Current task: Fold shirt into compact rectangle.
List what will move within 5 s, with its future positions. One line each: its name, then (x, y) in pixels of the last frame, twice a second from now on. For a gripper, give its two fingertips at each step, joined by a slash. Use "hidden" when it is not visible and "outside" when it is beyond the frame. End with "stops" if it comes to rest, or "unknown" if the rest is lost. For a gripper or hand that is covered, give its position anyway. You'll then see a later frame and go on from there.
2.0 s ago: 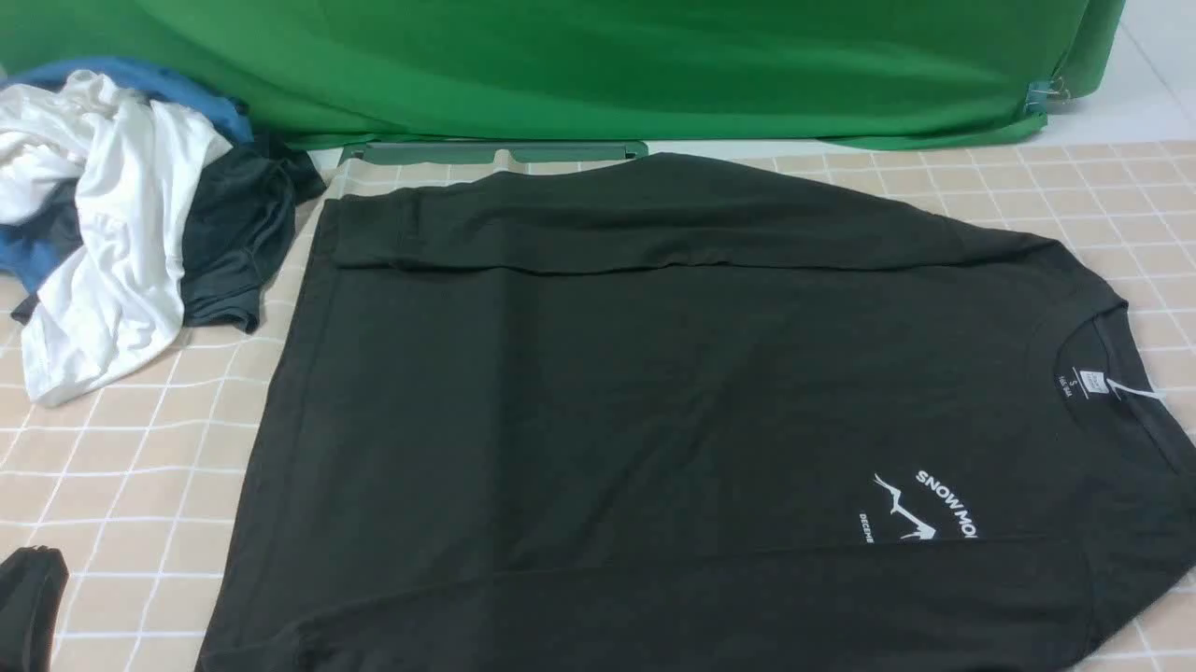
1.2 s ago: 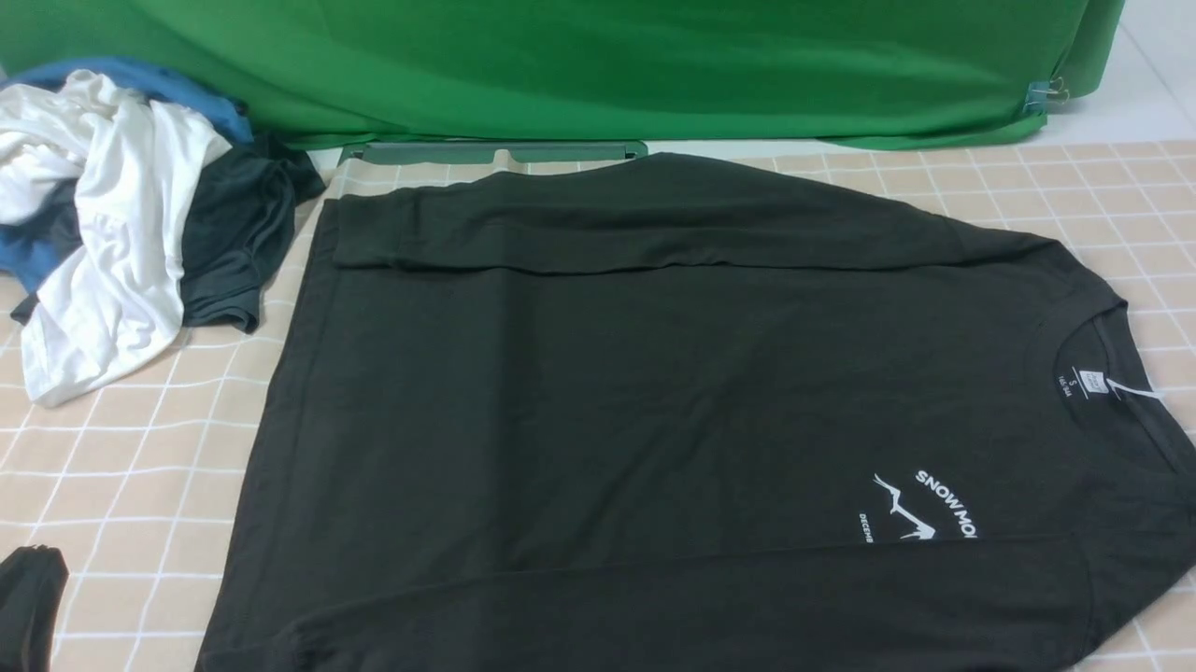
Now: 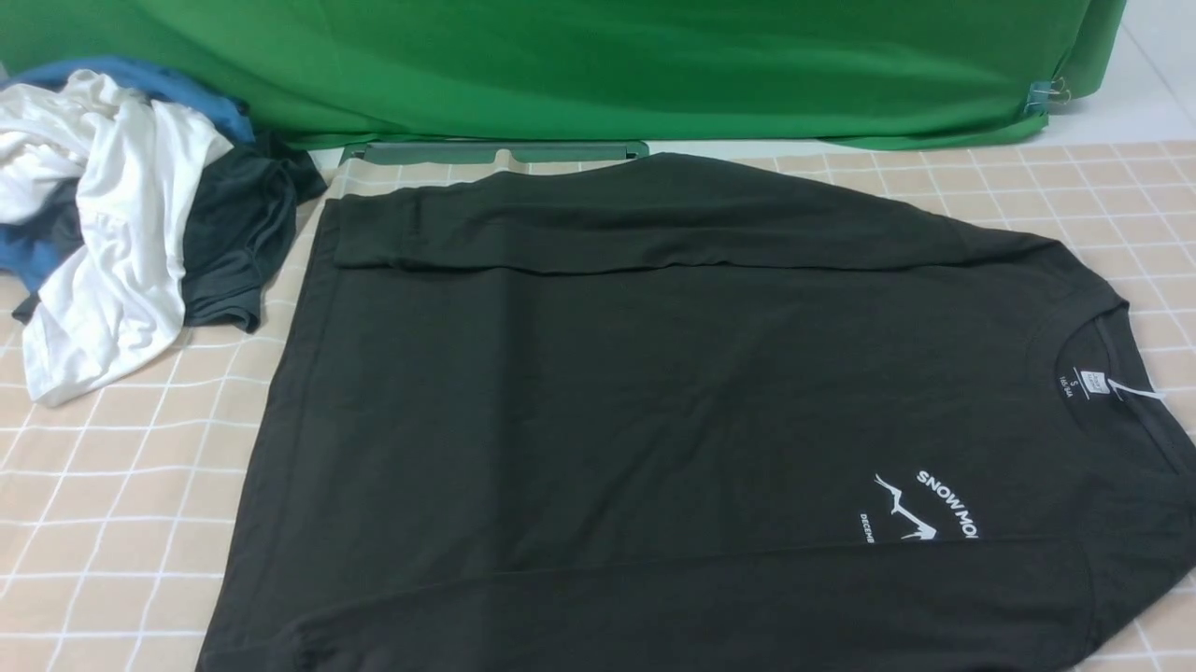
dark long-sleeve shirt: (682, 439) (682, 439) (682, 439) (682, 439) (682, 439) (678, 437) (658, 427) stops
robot's left gripper: outside (145, 589)/(149, 589) (240, 653)/(250, 656) (230, 633)/(298, 663) outside (268, 509)/(273, 510) (299, 290)/(304, 292) (321, 300)/(330, 304) (296, 274)/(362, 276) (332, 252)/(389, 245) (359, 260)/(382, 258)
robot's right gripper: outside outside (1098, 469)/(1105, 467) (1071, 451)/(1078, 449) (1070, 450)/(1077, 447) (1066, 427)/(1073, 425) (1065, 421)/(1073, 419) stops

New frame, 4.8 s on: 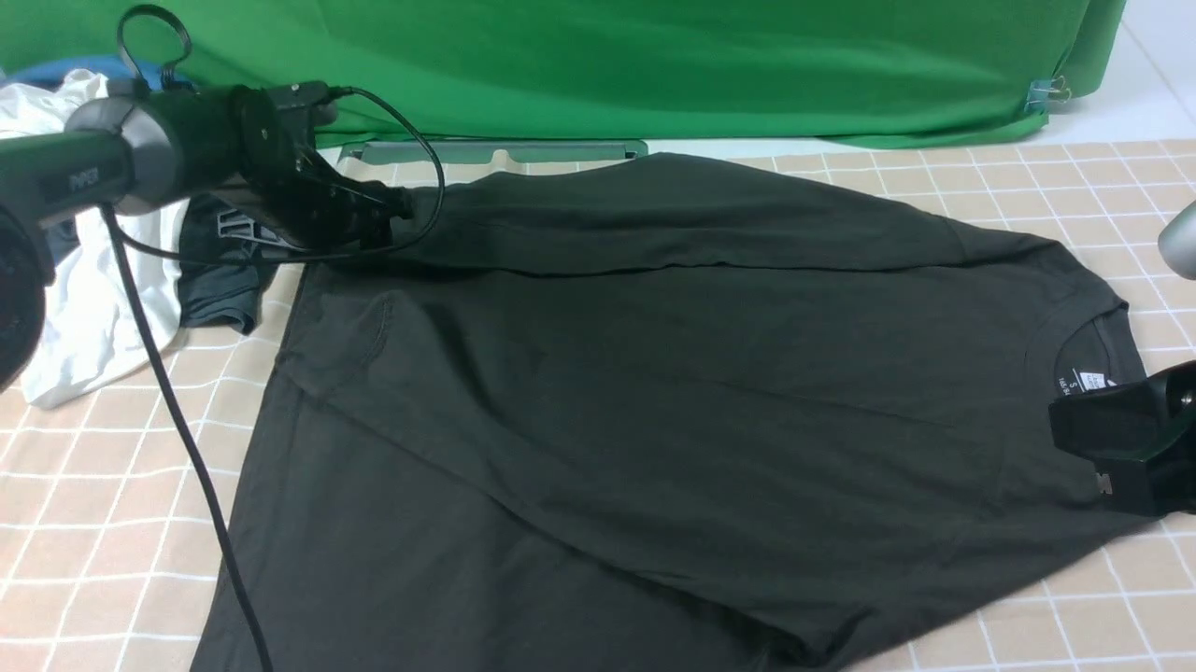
robot's left gripper: (344, 261)/(395, 255) (360, 241)/(364, 241) (338, 226)/(343, 225) (305, 407)/(310, 406) (284, 426)/(325, 422) (228, 666)/(275, 663) outside outside outside outside outside
robot's right gripper: (1060, 419)/(1075, 414) (1060, 419)/(1075, 414) (1060, 418)/(1075, 414) (1058, 409)/(1075, 404) (1057, 410)/(1076, 404) (1029, 451)/(1049, 446) (1018, 431)/(1038, 426) (1019, 431)/(1038, 425) (1026, 453)/(1048, 446) (1015, 543)/(1053, 528) (930, 603)/(1008, 572)

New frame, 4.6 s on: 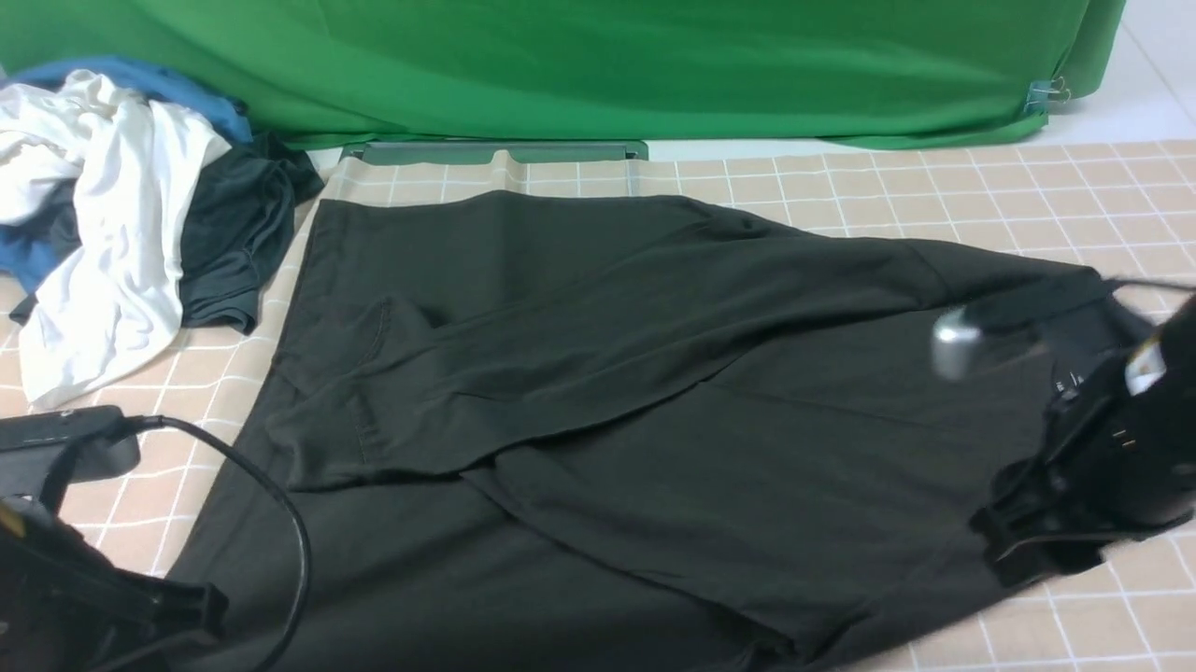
dark long-sleeve shirt: (647, 439) (649, 420) (652, 401) (657, 370) (660, 314) (661, 298) stops
robot's left gripper: outside outside (142, 649)/(149, 649) (181, 402)/(188, 401) (272, 188)/(276, 186) (314, 189)/(318, 188) (290, 166)/(320, 155) (588, 266)/(589, 266) (585, 246)/(587, 246) (477, 157)/(479, 157) (352, 195)/(355, 195)
robot's right gripper: (991, 567)/(1047, 544) (927, 611)/(1004, 580) (966, 569)/(972, 566) (1028, 397)/(1035, 395) (950, 228)/(955, 226) (889, 213)/(894, 211) (893, 191)/(927, 180) (926, 133)/(930, 131) (887, 134)/(892, 133) (878, 135)/(882, 134) (932, 85)/(937, 84)

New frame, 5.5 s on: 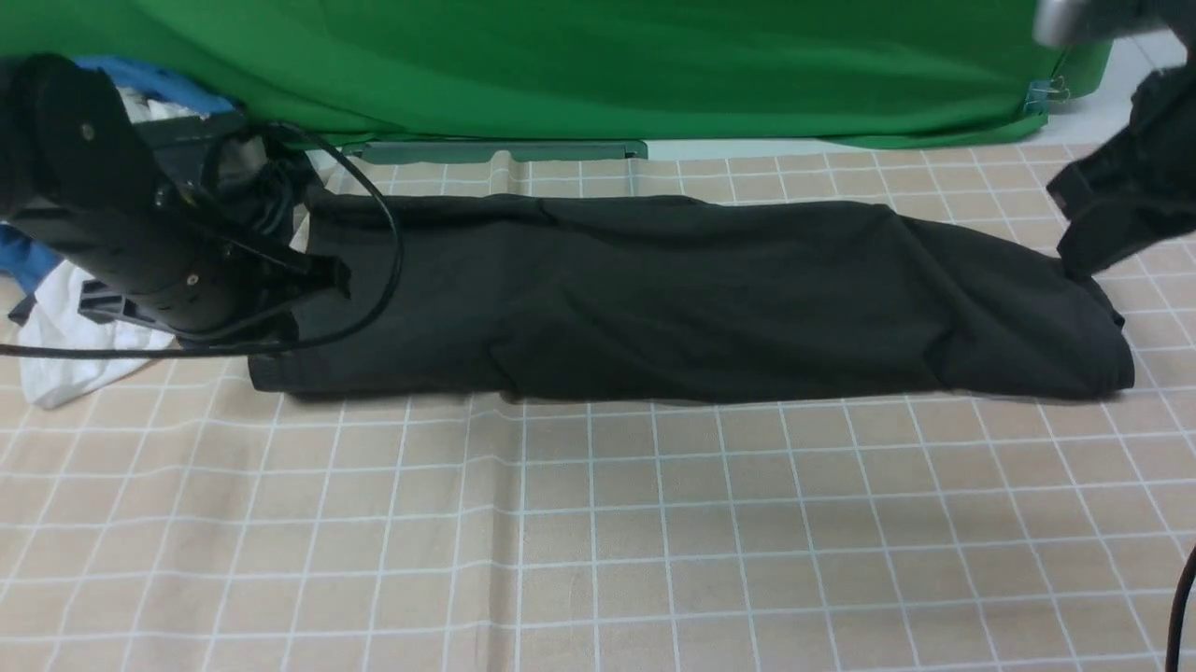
dark long-sleeve shirt: (669, 299) (669, 299) (672, 299) (665, 306) (648, 314) (645, 315) (635, 416) (598, 556) (610, 556) (617, 556) (620, 555)
robot's left gripper: (289, 347)/(293, 346) (232, 355)/(302, 342) (301, 399)/(337, 390) (289, 370)/(296, 369) (243, 365)/(251, 365) (243, 365)/(251, 364) (186, 438)/(196, 438) (100, 625)/(112, 624) (68, 567)/(161, 563) (268, 598)/(273, 598) (273, 598)/(276, 598)
robot's right gripper: (1070, 261)/(1076, 260) (1034, 271)/(1039, 270) (1029, 261)/(1035, 260) (1139, 260)/(1144, 260) (1088, 320)/(1161, 322) (1048, 392)/(1080, 393) (1173, 463)/(1187, 463) outside (1177, 577)/outside (1005, 542)/(1070, 520) (1041, 508)/(1046, 506)

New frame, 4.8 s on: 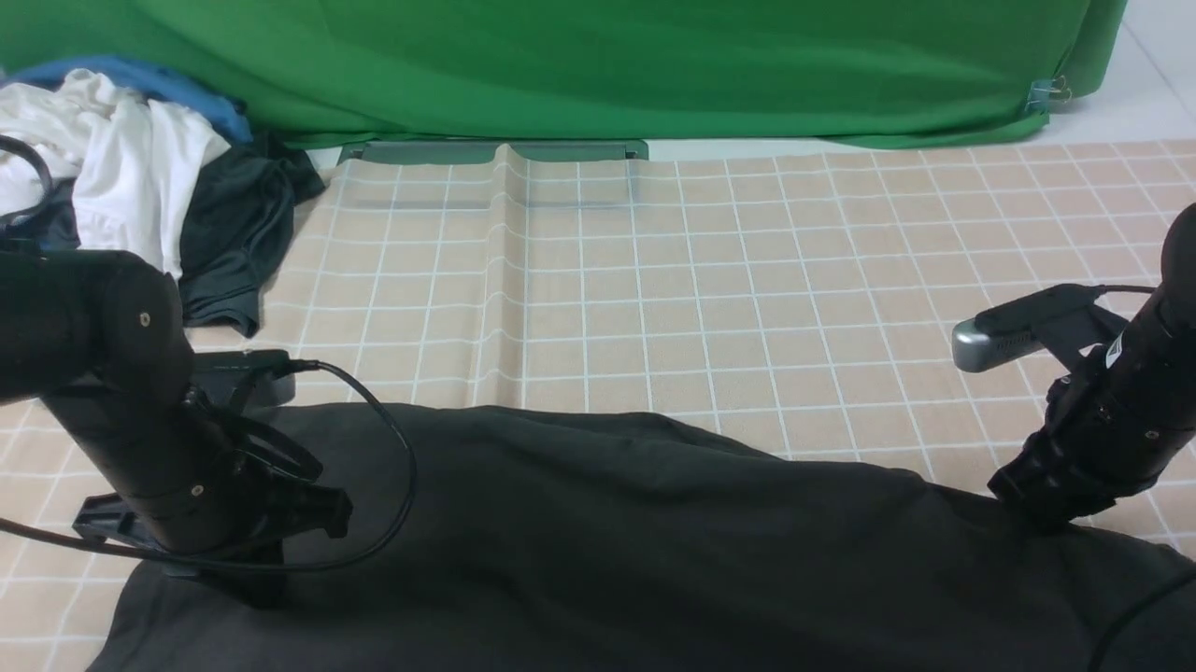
dark long-sleeve shirt: (617, 556) (625, 553) (634, 550) (636, 548) (638, 547) (639, 545) (639, 545) (639, 545) (679, 544) (731, 532) (663, 523)
robot's left gripper: (273, 598)/(275, 598) (272, 599)/(275, 599) (274, 595)/(277, 595) (319, 521)/(322, 521) (321, 521)/(324, 521) (316, 511)/(319, 511) (272, 469)/(275, 469) (243, 484)/(246, 484) (252, 489)/(255, 490) (252, 486)/(255, 487) (159, 441)/(163, 441)
robot's right gripper: (1030, 519)/(1046, 512) (1077, 481)/(1082, 479) (1102, 451)/(1111, 448) (955, 439)/(966, 435) (788, 467)/(792, 465) (874, 400)/(878, 398) outside (1162, 583)/outside outside outside (812, 355)/(828, 352)

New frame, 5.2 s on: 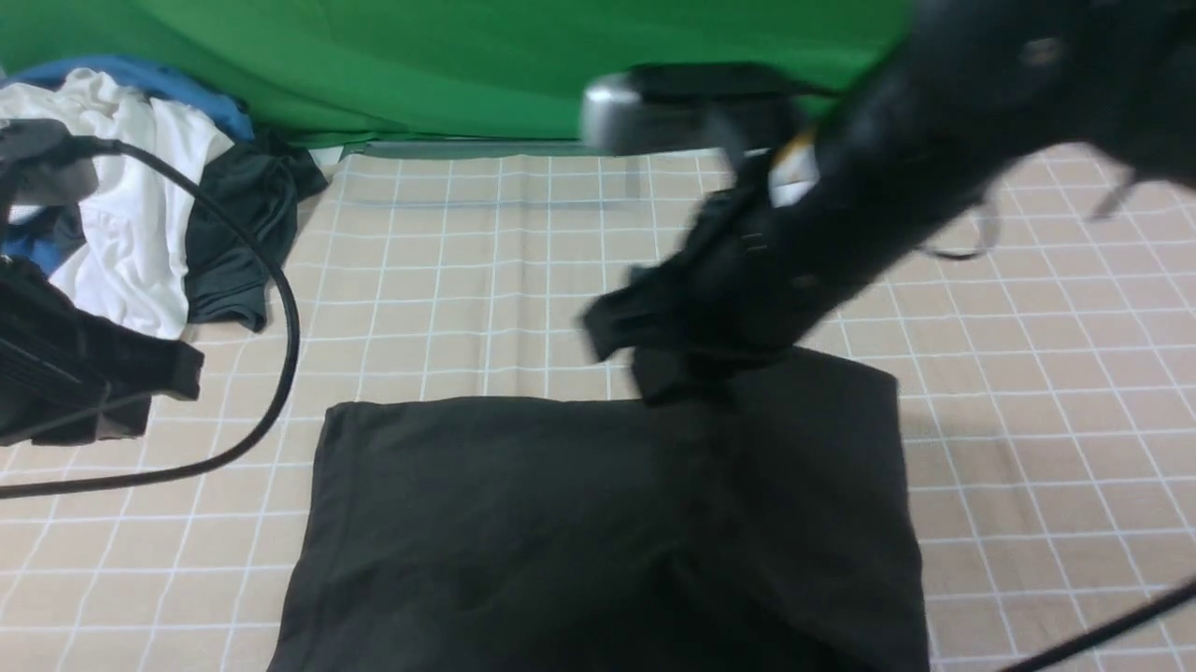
dark long-sleeve shirt: (613, 523) (589, 527) (565, 532) (546, 536) (546, 536) (546, 533) (546, 532) (546, 532) (547, 532) (539, 525) (526, 517)
robot's left gripper: (128, 421)/(132, 421) (12, 400)/(16, 400) (5, 401)/(10, 401) (224, 420)/(227, 420) (350, 540)/(353, 540) (322, 625)/(325, 624) (306, 433)/(310, 433) (306, 415)/(359, 416) (346, 425)/(379, 425) (393, 366)/(398, 366) (367, 346)/(372, 345)
robot's right gripper: (623, 378)/(640, 374) (371, 451)/(388, 445) (254, 490)/(326, 460) (510, 373)/(515, 370) (719, 546)/(723, 543) (775, 654)/(779, 651) (791, 592)/(795, 588) (798, 563)/(802, 560) (794, 557)/(798, 554) (811, 520)/(817, 516) (854, 388)/(890, 383)

